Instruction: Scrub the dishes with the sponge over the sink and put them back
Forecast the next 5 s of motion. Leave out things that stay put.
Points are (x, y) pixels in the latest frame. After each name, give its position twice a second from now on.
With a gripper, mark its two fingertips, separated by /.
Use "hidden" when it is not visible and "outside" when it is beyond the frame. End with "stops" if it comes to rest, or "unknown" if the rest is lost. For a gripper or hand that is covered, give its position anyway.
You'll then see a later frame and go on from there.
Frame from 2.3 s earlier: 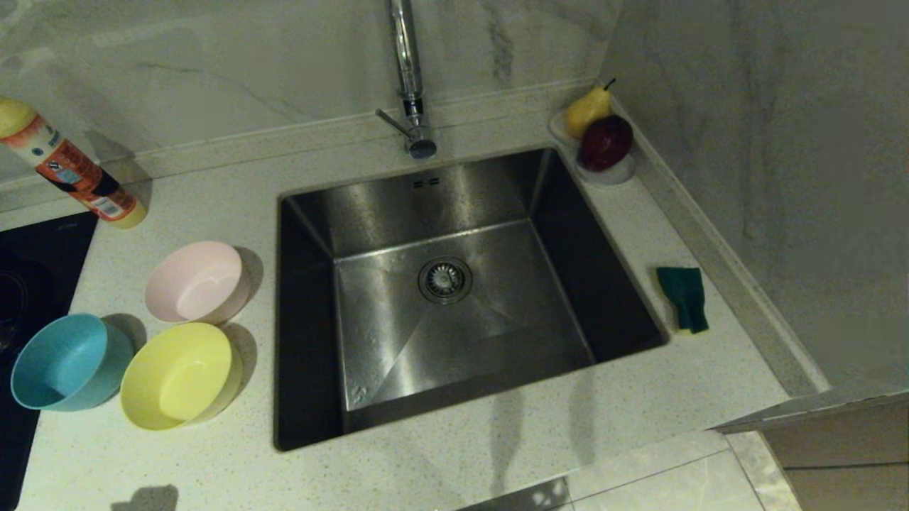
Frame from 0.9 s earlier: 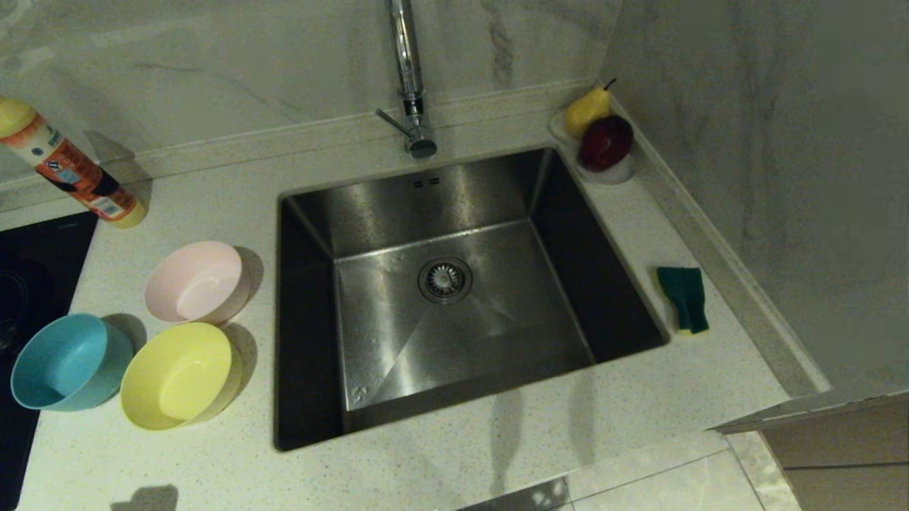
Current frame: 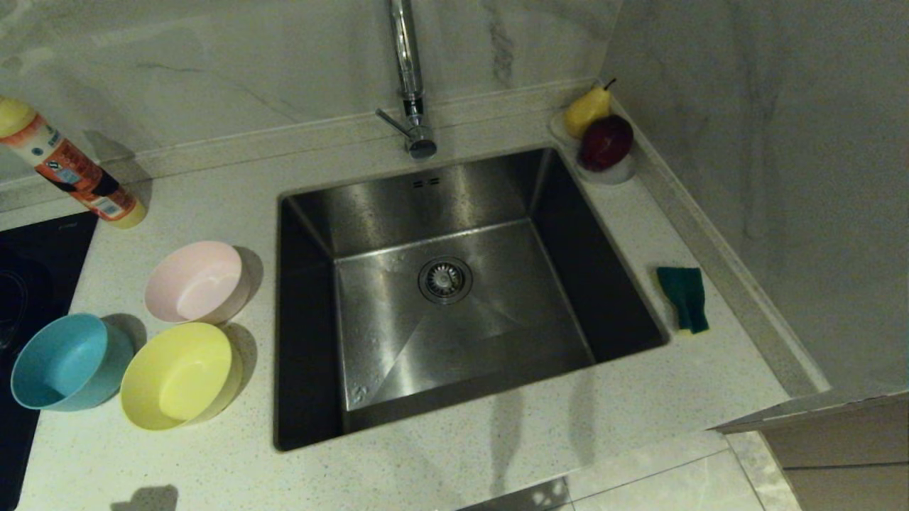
robot's left gripper: outside outside outside outside outside (189, 55)/(189, 54) (263, 73)/(263, 72) (316, 91)/(316, 91) (348, 112)/(348, 112) (360, 122)/(360, 122) (361, 117)/(362, 117)

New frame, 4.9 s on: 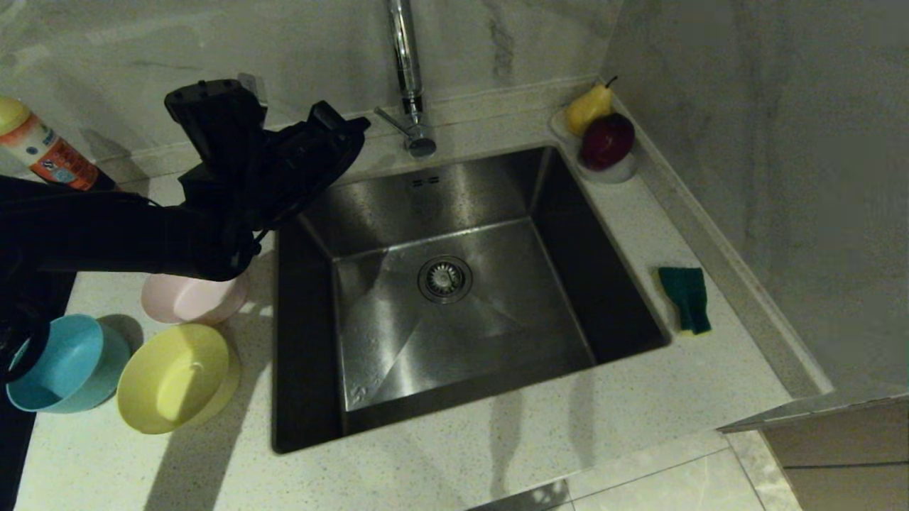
robot's left gripper: (362, 122)/(362, 122) (363, 110)/(363, 109) (374, 116)/(375, 115) (374, 121)/(375, 120) (363, 93)/(363, 92) (365, 83)/(366, 82) (374, 95)/(374, 95) (379, 105)/(380, 105) (386, 121)/(387, 120) (377, 107)/(378, 106) (320, 45)/(320, 44)

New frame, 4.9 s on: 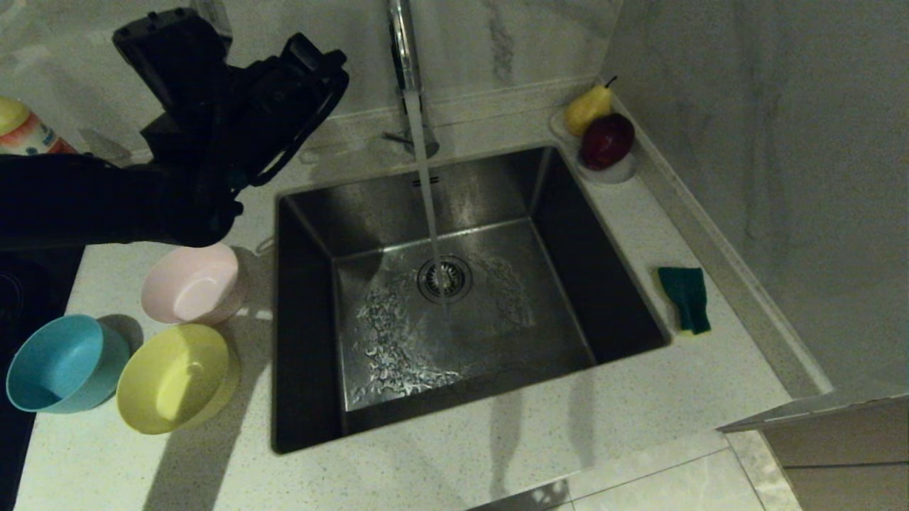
robot's left gripper: (338, 59)/(339, 58) (224, 30)/(225, 29) (16, 113)/(17, 112) outside outside outside outside outside stops

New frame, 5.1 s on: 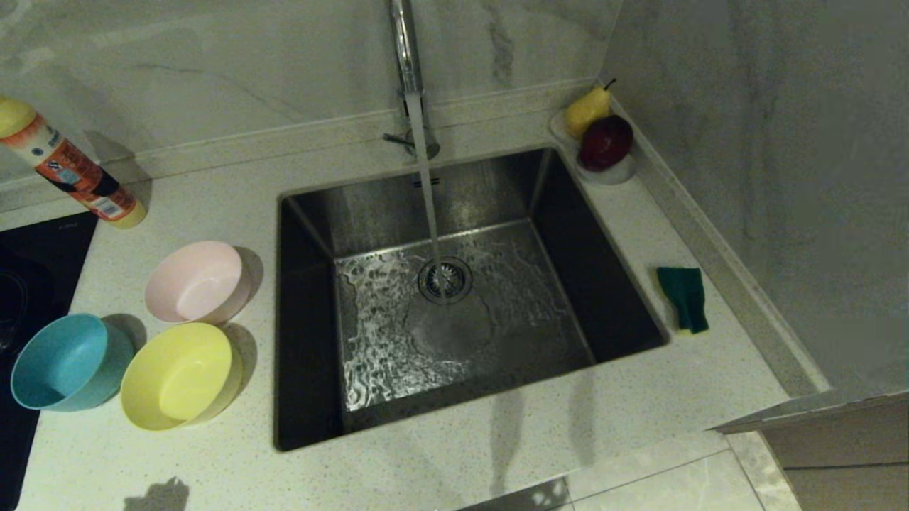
robot's right gripper: outside outside outside outside (884, 361)/(886, 360) (740, 375)/(776, 353) (691, 383)/(742, 354) (672, 369)/(728, 340) (659, 355)/(718, 327) (658, 341)/(718, 316) (664, 338)/(713, 318)

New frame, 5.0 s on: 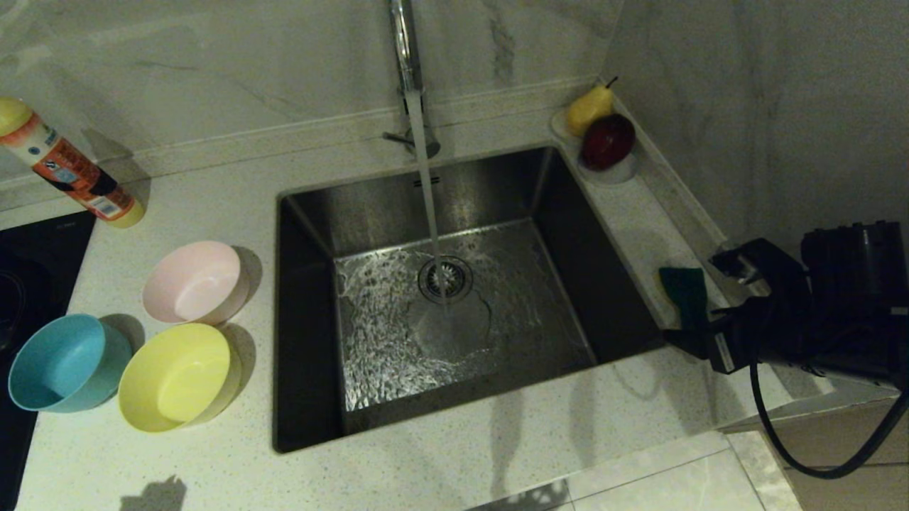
green and yellow sponge: (685, 299) (686, 297) (686, 294) (697, 311) (708, 326) (716, 336) (708, 332) (697, 326) stops
robot's right gripper: (664, 338)/(713, 318) (688, 327)/(689, 326) (691, 323)/(692, 323) (707, 331)/(708, 331) (718, 375)/(720, 374) (730, 383)/(731, 382) (702, 369)/(704, 368) (690, 366)/(702, 360) (679, 365)/(720, 345) (669, 355)/(724, 331) (672, 353)/(716, 334)

